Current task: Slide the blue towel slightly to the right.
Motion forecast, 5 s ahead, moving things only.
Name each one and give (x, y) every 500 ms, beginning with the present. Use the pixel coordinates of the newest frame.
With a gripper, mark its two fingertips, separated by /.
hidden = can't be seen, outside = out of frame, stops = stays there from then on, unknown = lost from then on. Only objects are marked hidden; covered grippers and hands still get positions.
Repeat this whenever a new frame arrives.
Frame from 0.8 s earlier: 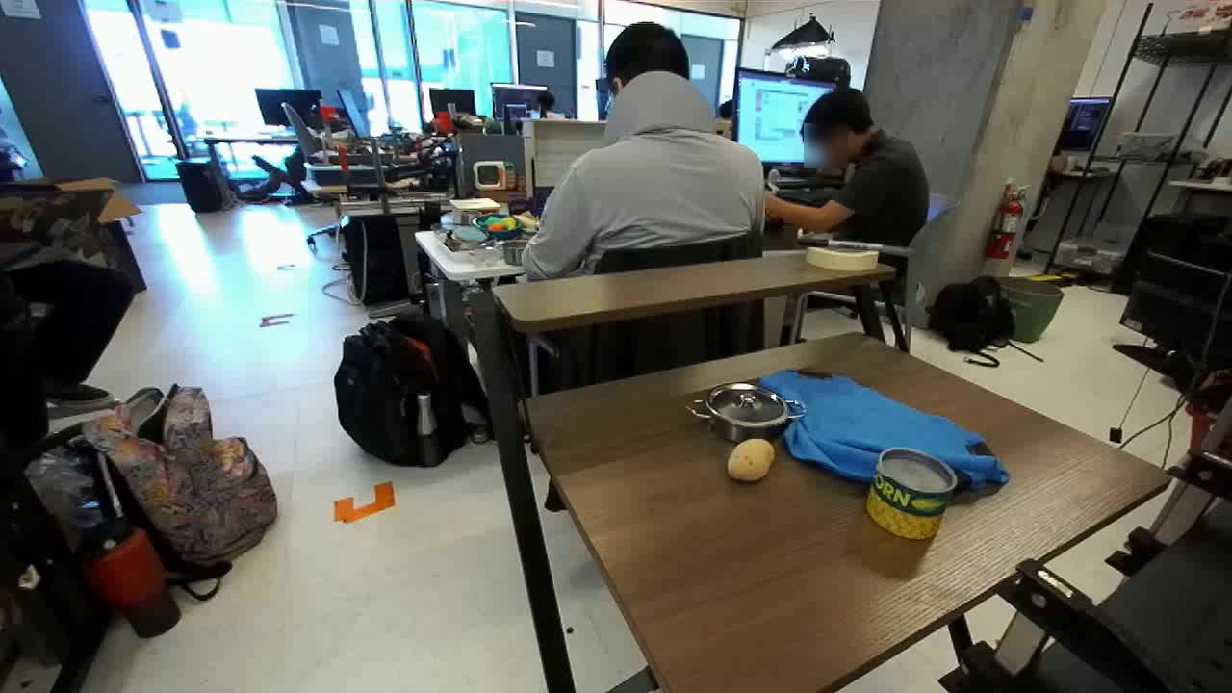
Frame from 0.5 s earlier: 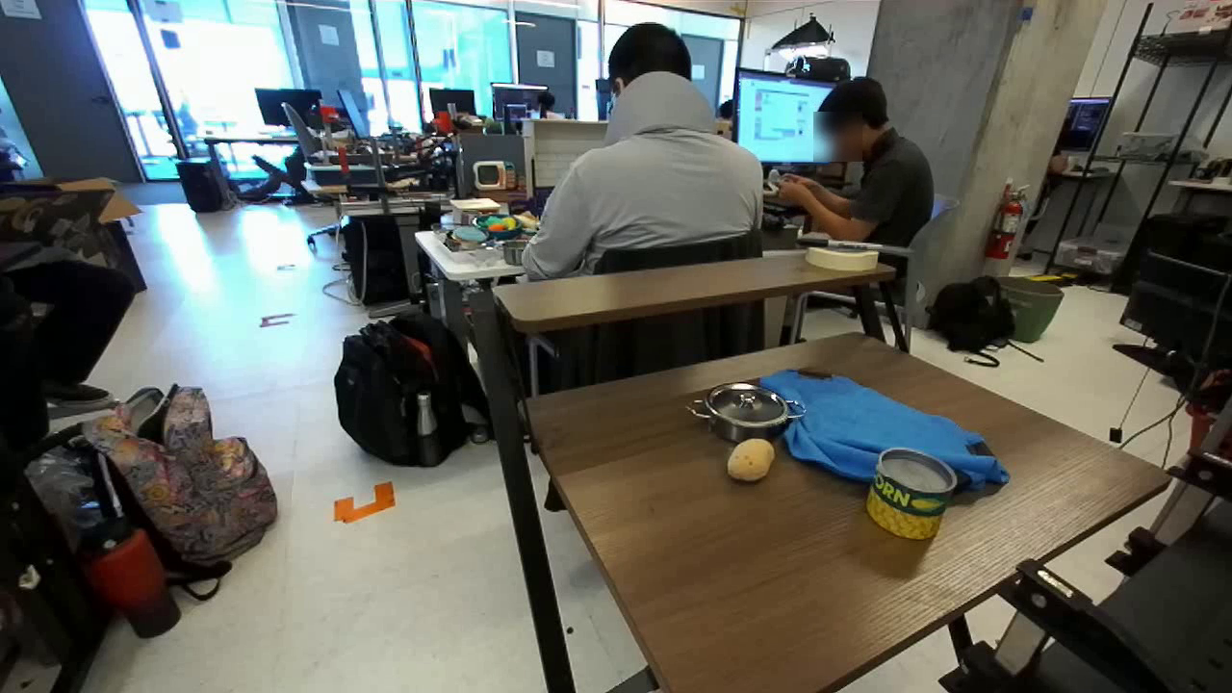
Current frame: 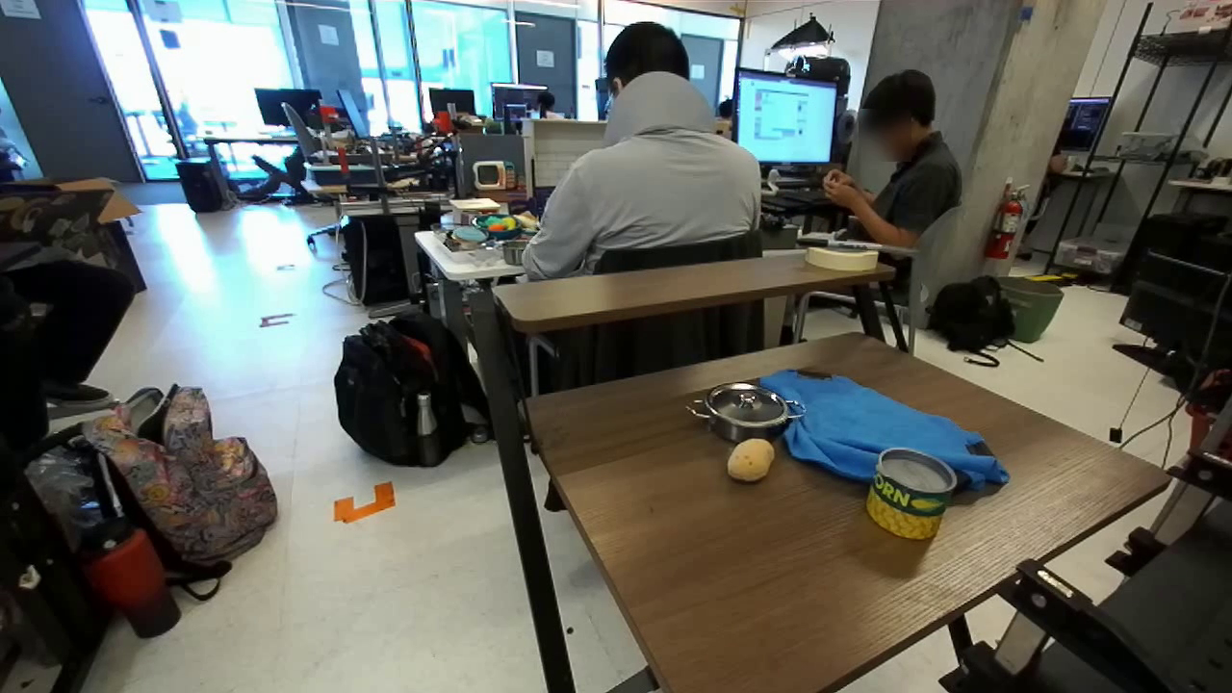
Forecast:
gripper: outside outside (1075, 216)/(1039, 231) (1020, 292)/(984, 312) (1020, 303)/(982, 325) (986, 361)/(950, 388) (936, 400)/(901, 430) (889, 403)/(852, 431) (871, 418)/(834, 445) (860, 426)/(824, 453) (863, 416)/(824, 438)

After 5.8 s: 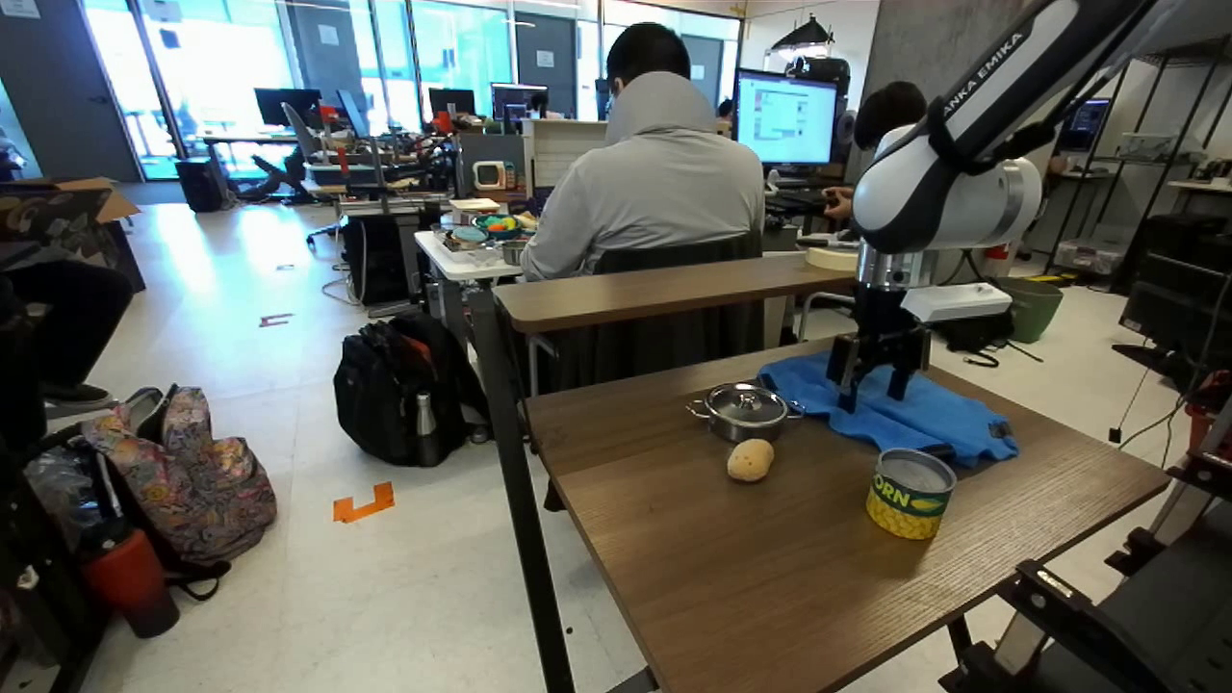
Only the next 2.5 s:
blue towel: (893, 406) (912, 403) (937, 410) (962, 419) (994, 433) (1017, 445)
gripper: (893, 401)/(849, 411) (918, 398)/(872, 407) (941, 417)/(895, 427) (961, 422)/(914, 434) (993, 436)/(948, 452) (1024, 452)/(980, 468)

